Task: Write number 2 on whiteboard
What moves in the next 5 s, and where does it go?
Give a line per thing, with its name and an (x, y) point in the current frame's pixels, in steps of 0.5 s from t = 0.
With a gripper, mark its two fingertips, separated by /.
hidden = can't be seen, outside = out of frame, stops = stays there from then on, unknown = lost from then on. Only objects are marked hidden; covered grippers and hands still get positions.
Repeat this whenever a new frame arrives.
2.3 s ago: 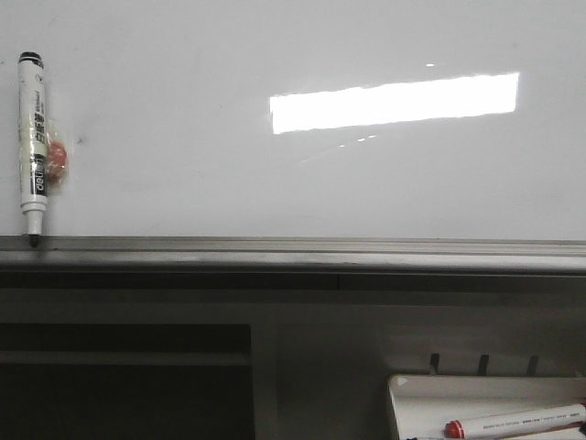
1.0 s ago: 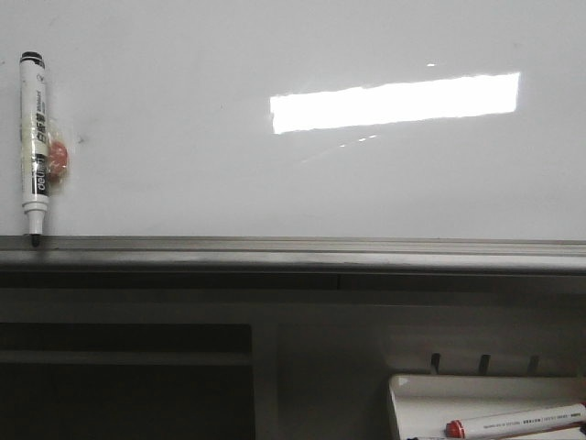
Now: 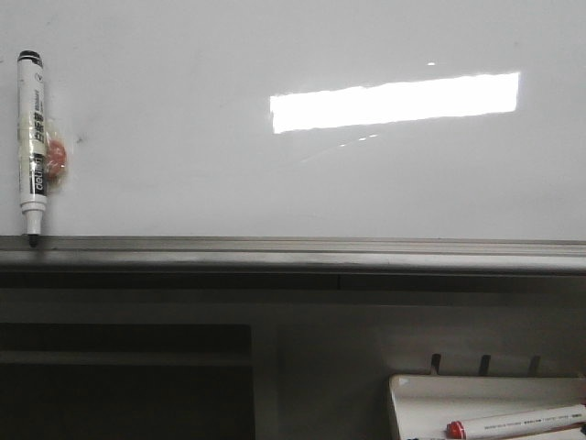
black whiteboard marker with taped red magnet: (35, 148) (35, 148) (35, 148) (35, 148) (35, 148) (35, 148) (38, 148) (65, 137) (91, 63) (125, 92) (163, 133)
left gripper: outside outside outside outside outside (51, 148)/(7, 131) (65, 186)/(18, 158) (77, 195)/(50, 164) (90, 141)/(44, 96) (112, 161)/(79, 103) (143, 192)/(119, 136)
right gripper: outside outside outside outside outside outside outside outside outside (220, 101)/(238, 112) (185, 115)/(206, 123)

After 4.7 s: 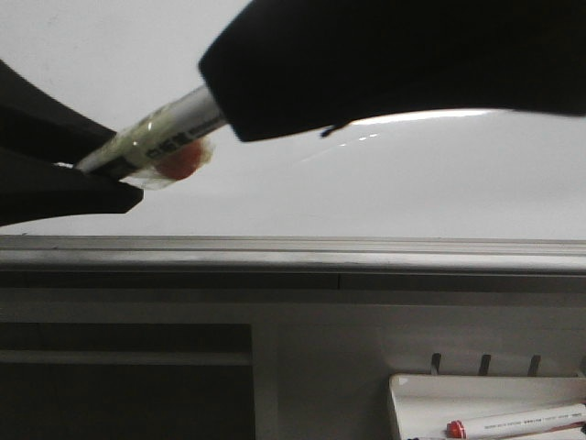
black whiteboard marker with taped red magnet: (159, 138) (166, 129) (156, 80) (224, 68) (245, 63) (217, 61) (238, 42) (287, 38) (322, 90) (334, 114) (365, 128)
left gripper: (137, 198)/(114, 144) (146, 188)/(122, 131) (104, 137)/(81, 29) outside outside outside outside outside outside outside outside
right gripper: (220, 101)/(238, 112) (161, 124)/(185, 131) (160, 66)/(182, 75) (238, 45)/(257, 55) (254, 45)/(270, 52) (218, 46)/(234, 51) (238, 27)/(253, 32) (292, 22)/(307, 25) (330, 69)/(347, 74) (342, 95)/(358, 99) (375, 110)/(391, 115)

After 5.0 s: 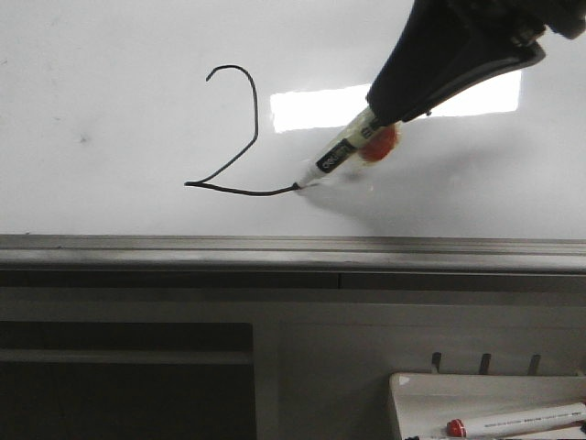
black whiteboard marker with taped red magnet: (365, 128) (294, 44) (215, 90) (195, 101) (176, 112) (160, 120) (160, 117) (63, 54) (67, 53) (47, 83) (42, 88)
left gripper: outside outside (76, 66)/(54, 36) (96, 113)/(74, 76) (116, 160)/(94, 116) (133, 196)/(110, 148) (134, 193)/(110, 147) (69, 119)/(33, 94) (86, 105)/(50, 51) (63, 130)/(38, 59) (57, 135)/(40, 56)
right gripper: (375, 110)/(391, 115) (320, 16)/(339, 21) (223, 66)/(245, 72) (201, 79)/(223, 84) (178, 92)/(200, 97) (158, 101)/(182, 105) (154, 93)/(179, 98) outside outside outside outside

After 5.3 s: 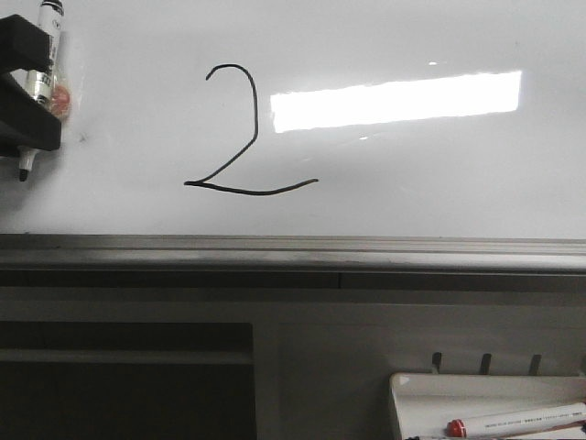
left gripper: (58, 134)/(46, 51) (37, 122)/(37, 40) (16, 110)/(28, 28) (0, 101)/(21, 18) outside outside outside outside outside outside outside

